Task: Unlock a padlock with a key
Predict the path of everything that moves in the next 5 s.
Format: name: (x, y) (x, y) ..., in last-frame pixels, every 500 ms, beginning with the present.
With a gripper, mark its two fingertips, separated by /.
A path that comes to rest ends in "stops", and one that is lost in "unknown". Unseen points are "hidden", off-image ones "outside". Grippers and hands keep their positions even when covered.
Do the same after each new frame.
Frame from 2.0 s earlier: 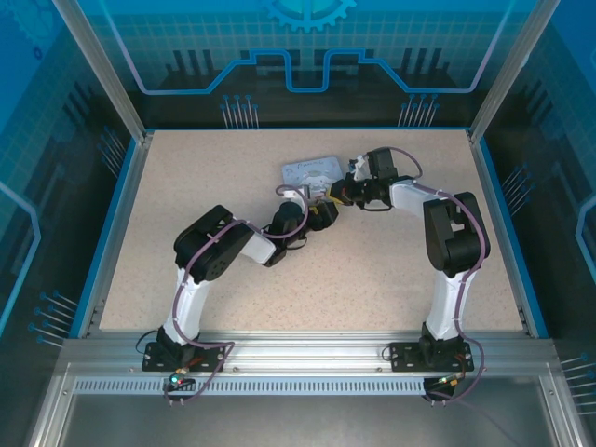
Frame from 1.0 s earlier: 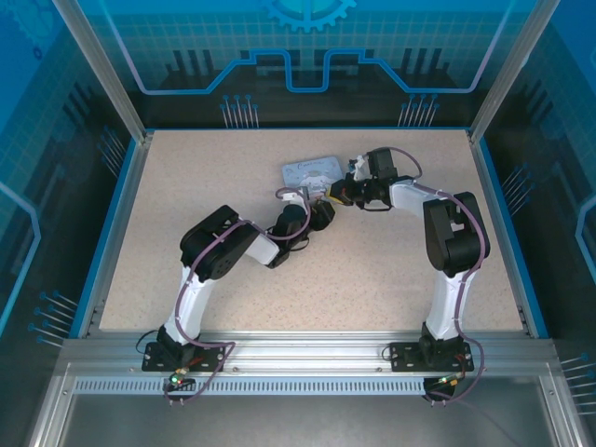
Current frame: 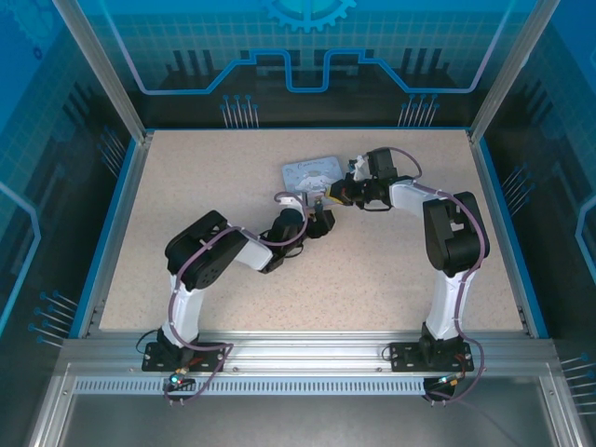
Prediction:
blue and pink tin box: (314, 183) (314, 183) (316, 182) (317, 181) (317, 181) (316, 180) (314, 181) (303, 197) (302, 200) stops
small padlock: (319, 206) (319, 205) (319, 205) (320, 204) (319, 204) (318, 204) (317, 205) (298, 219) (297, 223) stops
small keys on a ring: (325, 195) (325, 195) (324, 195) (325, 196) (329, 170) (321, 156) (318, 155) (313, 181) (314, 180) (314, 184) (316, 193)
robot's left gripper: (312, 212)/(331, 210) (309, 207)/(331, 207) (310, 204)/(334, 207) (314, 202)/(338, 206) (314, 205)/(338, 207) (313, 206)/(337, 207) (312, 208)/(335, 208) (294, 216)/(319, 215) (278, 224)/(305, 224) (262, 204)/(290, 202) (263, 179)/(291, 176)
robot's right gripper: (329, 193)/(329, 194) (328, 193)/(329, 194) (328, 194)/(328, 194) (328, 194)/(328, 194) (332, 166)/(333, 167) (327, 152)/(327, 153) (322, 151)/(323, 152) (317, 175)/(317, 176) (319, 170)/(319, 170) (318, 180)/(319, 181) (320, 189)/(320, 189)

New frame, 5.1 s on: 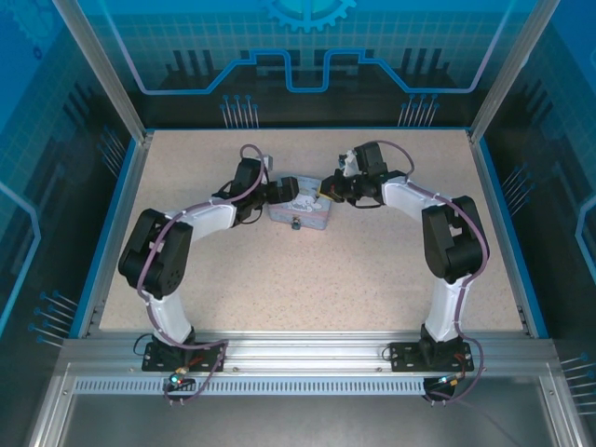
blue and pink tin box: (301, 202) (313, 205) (314, 206) (314, 206) (314, 205) (315, 204) (316, 201) stops
small padlock: (296, 223) (312, 228) (313, 229) (313, 229) (313, 229) (313, 227) (312, 224) stops
small keys on a ring: (317, 195) (319, 196) (327, 197) (328, 198) (329, 199) stops
robot's left gripper: (265, 185)/(293, 182) (279, 199)/(307, 197) (265, 202)/(293, 199) (283, 227)/(309, 230) (302, 233)/(327, 241) (304, 227)/(331, 236) (310, 223)/(336, 232) (317, 221)/(342, 228) (319, 220)/(339, 222) (318, 221)/(333, 221) (317, 220)/(329, 219)
robot's right gripper: (320, 189)/(320, 190) (323, 189)/(323, 190) (331, 190)/(331, 191) (333, 192)/(333, 192) (334, 194)/(334, 194) stops

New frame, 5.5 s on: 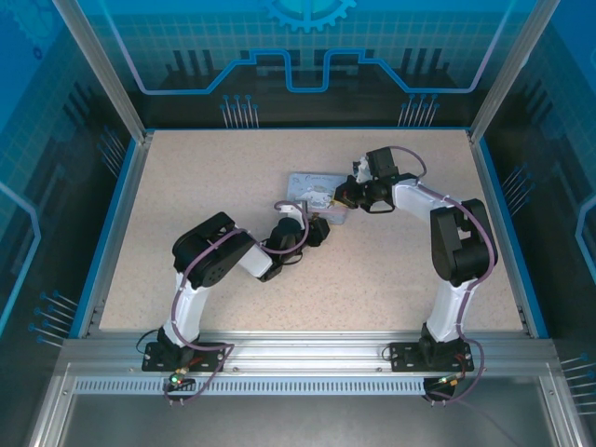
small keys on a ring: (331, 202) (332, 197) (333, 192) (335, 183) (343, 229) (342, 244) (335, 236) (331, 231) (329, 229) stops
robot's right gripper: (336, 197)/(336, 197) (336, 197)/(336, 197) (336, 196)/(337, 197) (341, 176)/(341, 176) (347, 222)/(347, 223) (347, 241)/(347, 241) (340, 231)/(340, 232) (337, 227)/(337, 228) (335, 226)/(335, 227) stops

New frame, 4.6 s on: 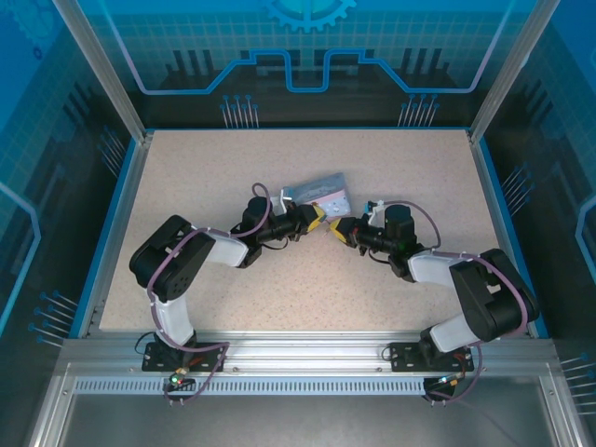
small keys on a ring: (328, 227) (327, 226) (326, 225) (325, 225) (324, 222) (323, 221) (322, 220) (320, 218) (318, 217) (319, 217) (323, 217)
robot's left gripper: (322, 211)/(323, 209) (322, 211)/(322, 209) (321, 211)/(322, 209) (321, 210)/(322, 208) (319, 208)/(320, 206) (318, 207)/(319, 205) (317, 205)/(317, 203) (315, 204)/(315, 202) (313, 202)/(314, 201) (314, 203)/(315, 201) (319, 207)/(319, 205)
robot's right gripper: (334, 223)/(334, 224) (333, 222)/(333, 222) (332, 222)/(332, 222) (331, 220)/(331, 221) (329, 218)/(329, 219) (329, 216)/(329, 216) stops

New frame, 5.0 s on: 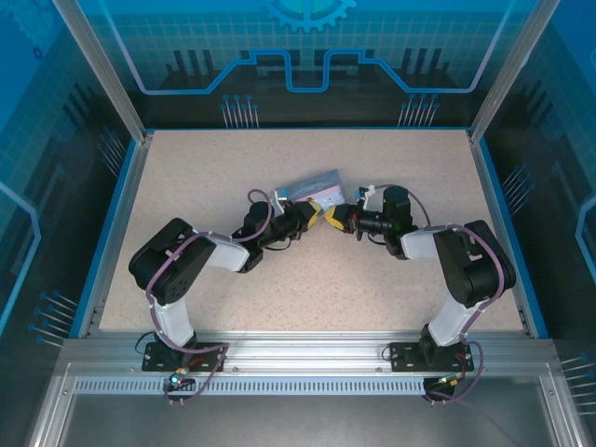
robot's right gripper: (328, 212)/(328, 213) (324, 211)/(324, 211) (322, 208)/(322, 210) (321, 205)/(327, 221) (333, 207)/(346, 216) (338, 213)/(346, 209) (328, 224)/(338, 216) (325, 228)/(336, 219) (324, 228)/(336, 218) (326, 229)/(334, 223) (330, 226)/(330, 226)

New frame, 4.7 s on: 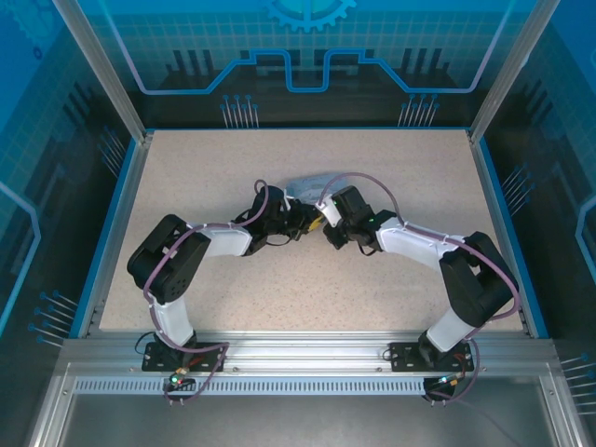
robot's right gripper: (330, 226)/(333, 224) (327, 229)/(328, 229) (325, 224)/(333, 221) (335, 220)/(346, 214) (325, 223)/(335, 216) (324, 224)/(333, 218) (326, 219)/(329, 217) (325, 220)/(326, 220) (321, 220)/(328, 219) (332, 215)/(341, 217) (326, 223)/(337, 221)

